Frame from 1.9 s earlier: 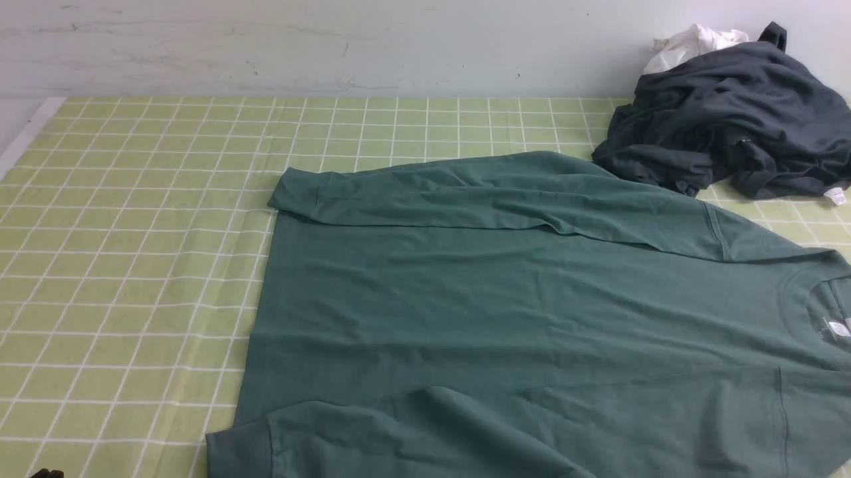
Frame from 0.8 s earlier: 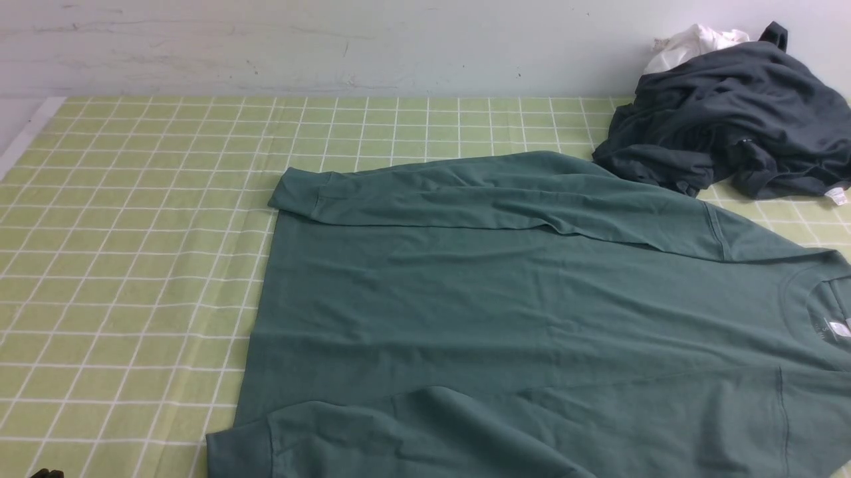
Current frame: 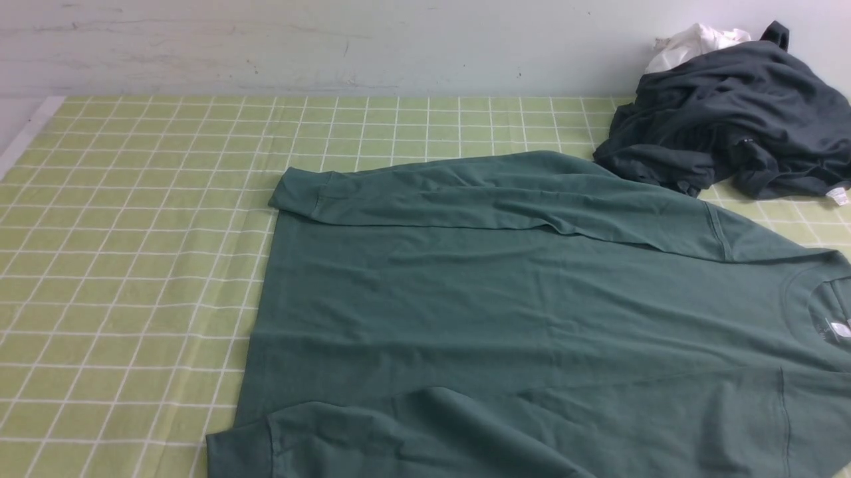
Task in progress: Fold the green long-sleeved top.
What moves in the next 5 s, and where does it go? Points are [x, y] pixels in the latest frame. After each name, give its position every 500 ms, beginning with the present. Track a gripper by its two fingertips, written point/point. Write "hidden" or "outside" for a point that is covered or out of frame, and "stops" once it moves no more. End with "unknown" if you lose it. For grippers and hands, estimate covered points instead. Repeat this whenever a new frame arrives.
robot's left gripper: outside outside [204, 408]/[204, 408] [229, 435]/[263, 436] [205, 442]/[243, 440] [236, 367]/[236, 367] [269, 234]/[269, 234] [269, 187]/[292, 192] [283, 189]/[298, 190] [282, 196]/[284, 196] [231, 316]/[233, 316]
robot's right gripper: outside outside [848, 384]/[848, 384] [768, 382]/[768, 382] [764, 379]/[764, 379] [761, 378]/[761, 378] [761, 378]/[761, 378] [760, 376]/[760, 376] [759, 374]/[759, 374] [757, 375]/[757, 375] [753, 378]/[753, 378]

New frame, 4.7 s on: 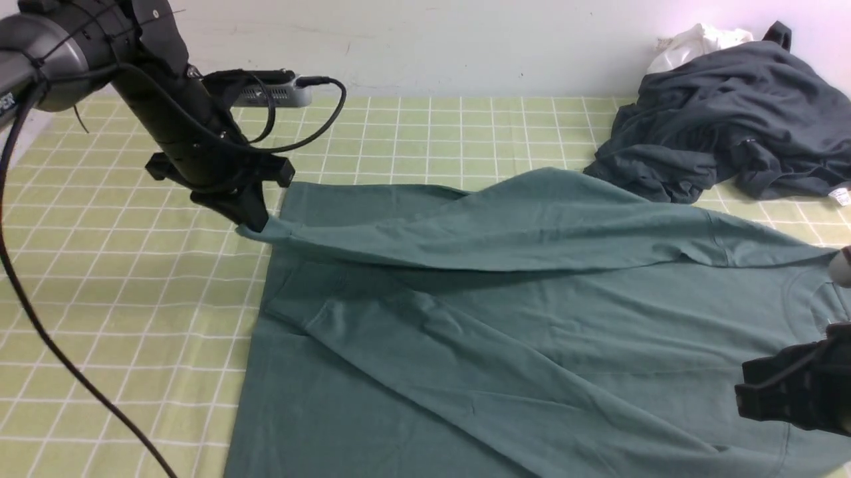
robot's left gripper: [256, 224]/[257, 224] [257, 329]/[263, 331] [212, 373]/[253, 388] outside outside outside outside [215, 477]/outside outside [221, 477]/outside [228, 476]/outside
robot's right gripper: [756, 375]/[756, 375] [750, 378]/[750, 378] [739, 397]/[739, 397] [705, 396]/[705, 396] [694, 408]/[694, 408] [691, 408]/[691, 408] [690, 393]/[690, 393] [770, 394]/[772, 376] [849, 462]/[840, 435] [847, 477]/[836, 451] [832, 453]/[831, 451]

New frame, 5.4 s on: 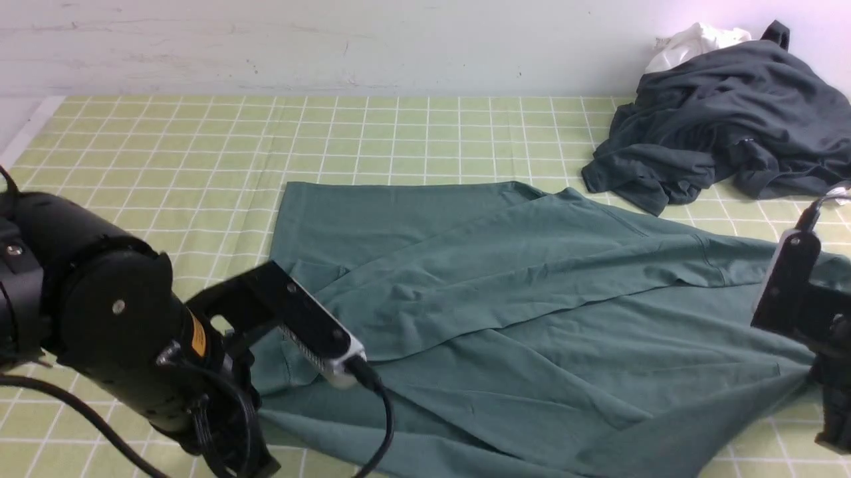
green long-sleeved top: [529, 328] [505, 284] [512, 263] [512, 255] [512, 252] [512, 248] [512, 247] [512, 247] [512, 247] [551, 250] [569, 239]
robot's left gripper: [236, 431]/[238, 433] [230, 241]/[232, 242] [233, 189]/[235, 190] [233, 190]/[241, 192] [239, 158]/[279, 162] [328, 222]/[337, 224] [300, 251]/[306, 253] [196, 196]/[204, 200] [149, 294]/[157, 299] [162, 288]/[170, 293] [186, 281]/[194, 285]
robot's right gripper: [826, 383]/[826, 382] [820, 274]/[821, 273] [732, 190]/[733, 190] [686, 189]/[690, 186] [630, 175]/[644, 169] [544, 167]/[545, 167] [717, 89]/[723, 87] outside [798, 274]/[849, 291] outside [769, 54]/[774, 54]

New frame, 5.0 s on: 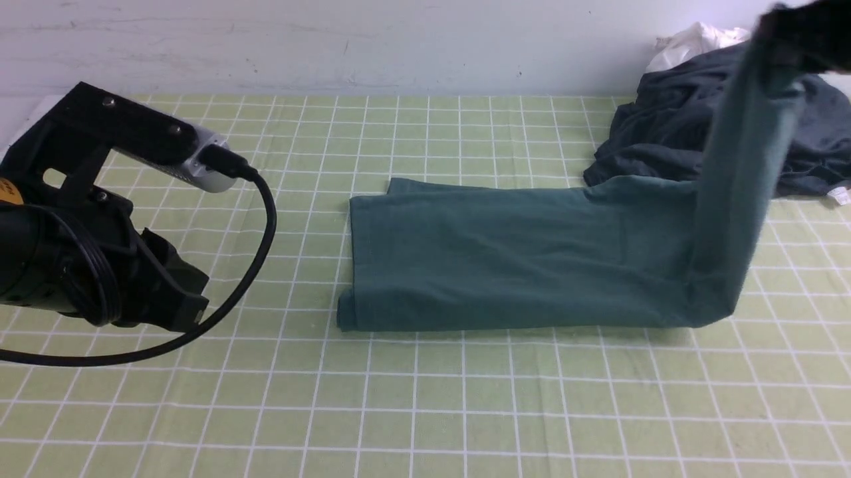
green long-sleeved top: [569, 239] [515, 259] stops
robot's left gripper: [186, 281]/[194, 285] [190, 281]/[197, 285] [192, 291]/[200, 294] [138, 258]/[146, 265] outside/[3, 252] outside stops
robot's right gripper: [769, 54]/[774, 54] [415, 182]/[429, 180] [380, 166]/[399, 160] [359, 214]/[361, 212] outside outside [662, 380]/[662, 380] [672, 460]/[672, 460] [846, 414]/[847, 413] outside outside

